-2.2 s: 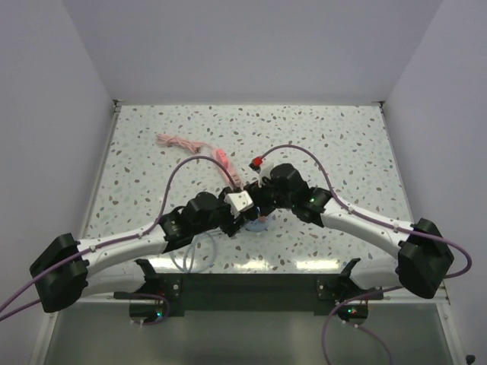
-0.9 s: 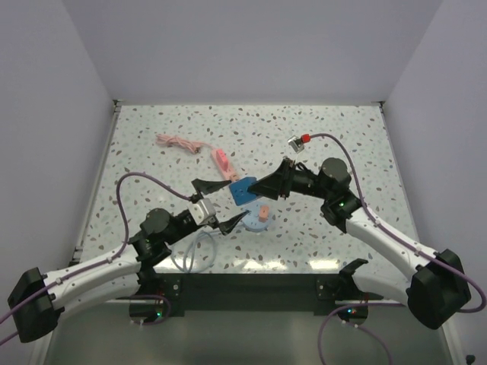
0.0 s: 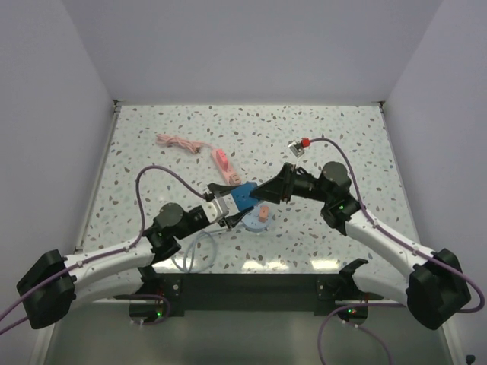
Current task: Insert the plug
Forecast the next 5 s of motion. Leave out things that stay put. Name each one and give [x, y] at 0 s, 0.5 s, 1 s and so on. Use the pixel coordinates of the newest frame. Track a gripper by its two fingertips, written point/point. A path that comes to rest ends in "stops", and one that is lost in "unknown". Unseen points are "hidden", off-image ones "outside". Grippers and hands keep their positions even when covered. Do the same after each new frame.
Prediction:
blue cube plug adapter: [245, 196] [237, 195] [229, 186] [227, 184] [226, 183] [228, 185] [238, 196] [246, 195] [253, 195] [255, 199] [256, 202]
light blue round socket: [256, 217] [256, 217] [256, 217] [256, 217] [255, 216] [255, 213] [263, 207] [265, 212] stops
small salmon pink plug: [263, 214] [263, 214] [263, 214] [263, 214] hidden hidden hidden hidden [278, 206] stops
robot's left gripper: [244, 187]/[254, 207] [233, 187]/[244, 204] [222, 183]/[236, 195] [220, 181]/[234, 194] [219, 180]/[233, 193] [221, 181]/[235, 194] [232, 191]/[243, 206] [245, 190]/[250, 207] [251, 190]/[254, 206] [252, 195]/[254, 211] [255, 198]/[255, 214]
robot's right gripper: [251, 193]/[254, 190] [267, 187]/[281, 183] [265, 213]/[284, 209] [258, 216]/[276, 212] [256, 210]/[267, 208] [256, 206]/[265, 204] [267, 199]/[275, 196] [267, 204]/[277, 199] [265, 200]/[286, 191] [264, 201]/[285, 192] [263, 195]/[285, 187]

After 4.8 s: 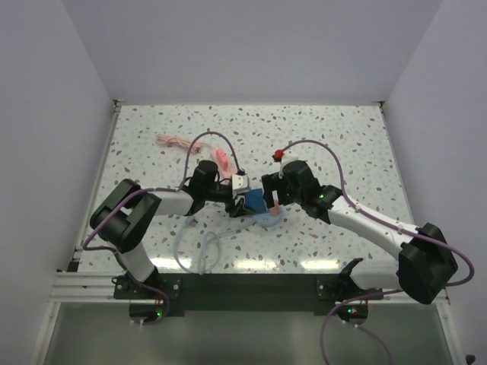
blue cube plug adapter: [256, 202] [256, 202] [257, 201] [258, 200] [259, 200] [261, 199] [263, 198] [263, 198] [266, 198] [265, 198] [268, 202]
robot's left gripper: [254, 196]/[255, 212] [256, 197]/[256, 213] [257, 197]/[257, 212] [258, 196]/[258, 211] [259, 195]/[258, 210] [259, 194]/[259, 210] [261, 194]/[261, 209] [262, 194]/[262, 209] [262, 192]/[263, 208] [263, 190]/[264, 205] [265, 194]/[265, 210]
robot's right gripper: [264, 196]/[285, 189] [264, 194]/[286, 186] [263, 195]/[284, 187] [258, 195]/[279, 186] [260, 194]/[282, 186] [263, 193]/[285, 188] [266, 194]/[289, 189] [268, 194]/[291, 190] [269, 194]/[293, 190] [278, 199]/[302, 196] [281, 197]/[306, 193]

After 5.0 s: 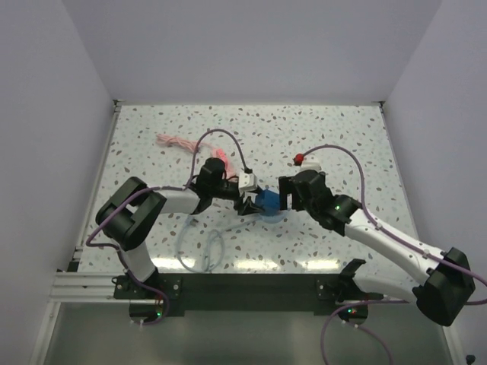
robot's left gripper: [265, 194]/[265, 210] [265, 188]/[266, 205] [263, 193]/[265, 207] [262, 194]/[265, 207] [260, 195]/[263, 207] [259, 195]/[262, 208] [256, 191]/[260, 205] [247, 184]/[255, 204] [224, 175]/[240, 192] [214, 176]/[234, 190] [214, 177]/[233, 190]
robot's right gripper: [281, 197]/[306, 193] [279, 196]/[304, 191] [272, 193]/[297, 188] [269, 193]/[293, 187] [260, 192]/[283, 185] [254, 198]/[277, 192] [254, 197]/[270, 193] [261, 191]/[279, 187] [257, 197]/[275, 193] stops

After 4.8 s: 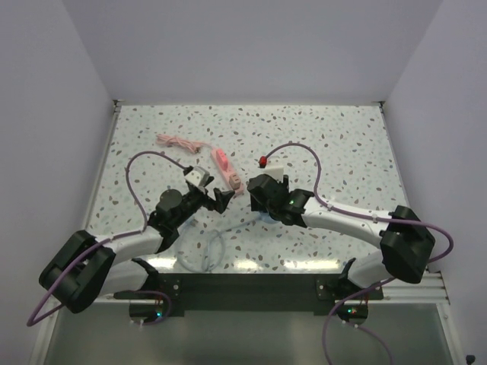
robot's left gripper: [214, 177]/[234, 190] [213, 177]/[233, 190] [213, 177]/[233, 190] [214, 177]/[233, 191] [214, 177]/[234, 191] [214, 178]/[234, 191] [214, 178]/[234, 191] [214, 178]/[234, 191] [216, 185]/[235, 197] [221, 193]/[239, 206] [221, 192]/[239, 205]

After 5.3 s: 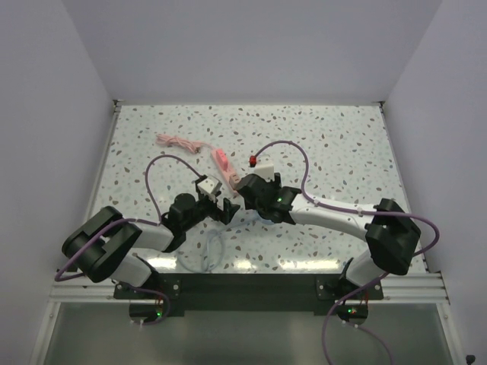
robot's left gripper: [221, 192]/[239, 205] [222, 191]/[240, 205] [222, 189]/[240, 203] [222, 189]/[240, 203] [222, 189]/[240, 203] [222, 189]/[240, 203] [222, 189]/[240, 203] [222, 189]/[240, 202] [221, 188]/[240, 202] [218, 187]/[237, 200] [205, 177]/[228, 185]
robot's right gripper: [252, 196]/[271, 193] [253, 194]/[271, 192] [256, 198]/[274, 196] [256, 198]/[274, 196] [256, 198]/[275, 197] [256, 199]/[274, 199] [257, 201]/[275, 201] [250, 206]/[267, 205] [248, 203]/[265, 203] [248, 203]/[265, 202] [253, 212]/[279, 205]

